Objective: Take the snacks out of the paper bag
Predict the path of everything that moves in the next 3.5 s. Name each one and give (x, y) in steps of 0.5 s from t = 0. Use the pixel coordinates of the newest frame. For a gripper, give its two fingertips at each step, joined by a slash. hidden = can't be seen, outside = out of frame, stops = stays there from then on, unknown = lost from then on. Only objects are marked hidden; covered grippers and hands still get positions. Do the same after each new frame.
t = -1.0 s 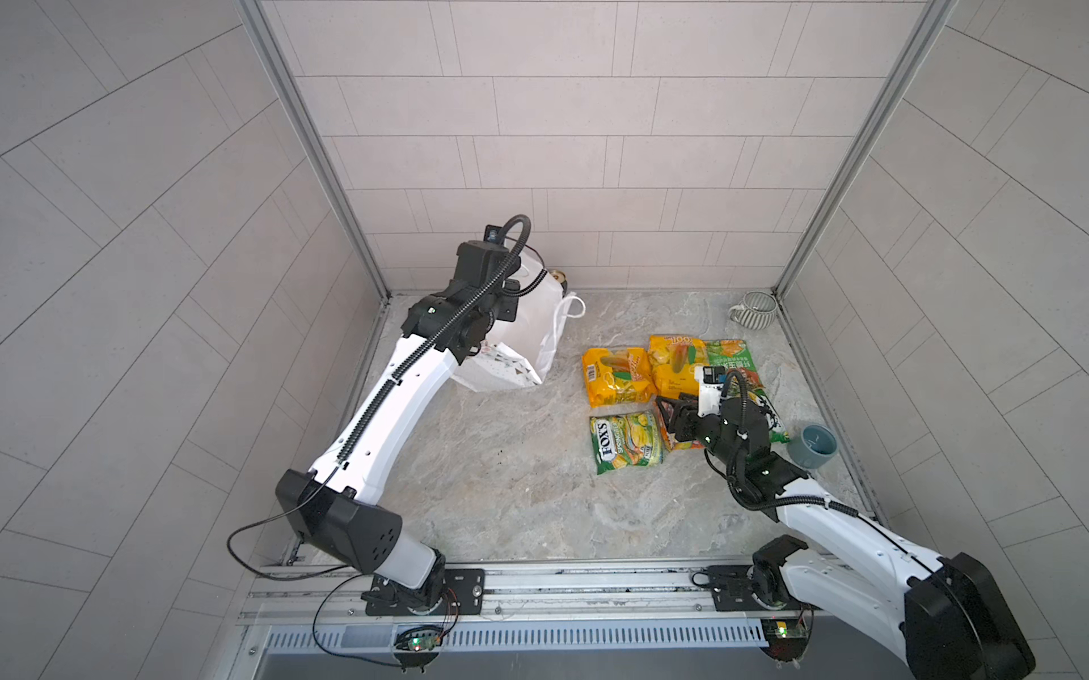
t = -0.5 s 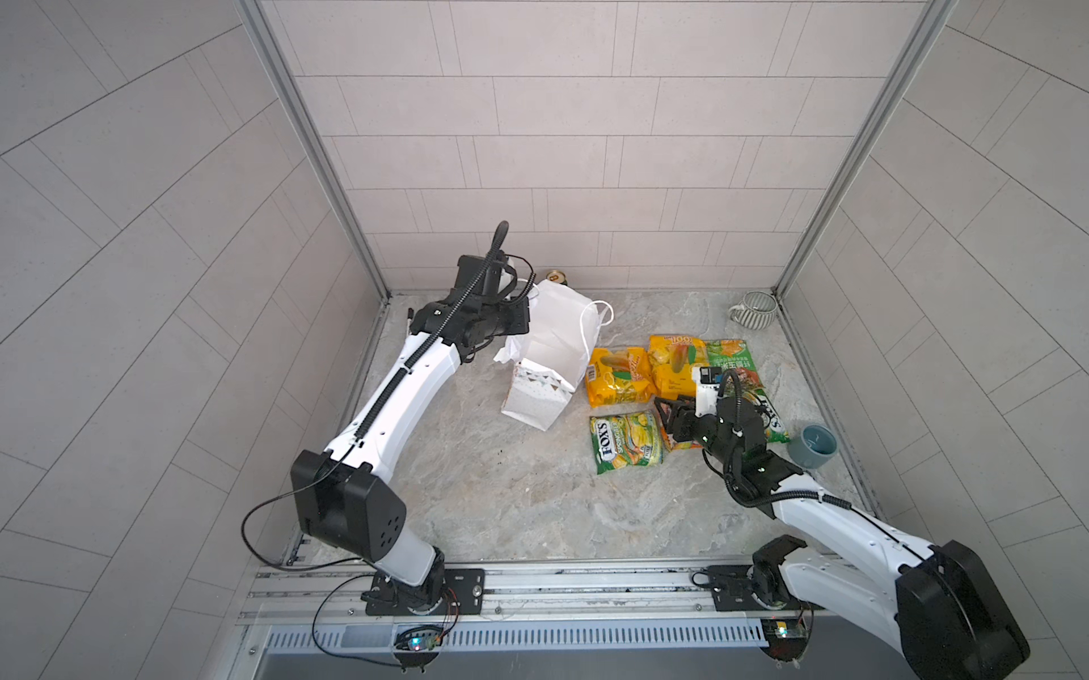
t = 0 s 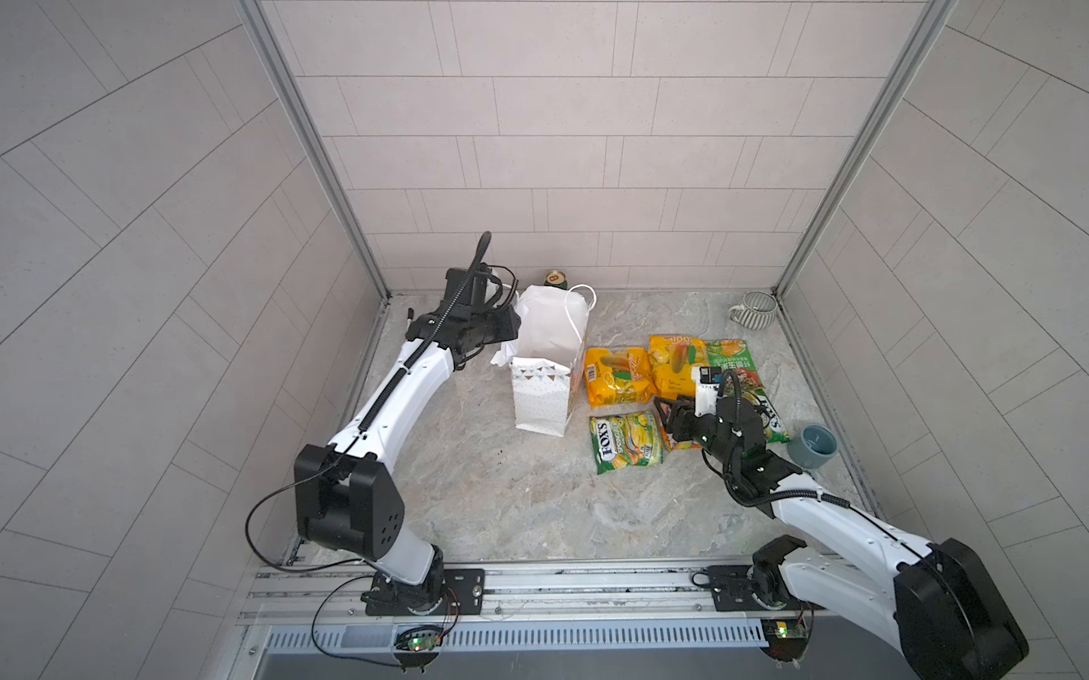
left gripper: (512, 318)/(514, 326) (511, 301)/(512, 330) (480, 311)/(488, 350) (418, 362)/(466, 360) (399, 384)/(461, 372) (403, 393)/(470, 377) (413, 390)/(476, 381) (413, 389)/(476, 381)
right gripper: (669, 428)/(657, 399) (665, 428)/(655, 399) (669, 405)/(662, 376) (705, 393)/(713, 370) (716, 393)/(756, 386) (708, 393)/(761, 389) stops

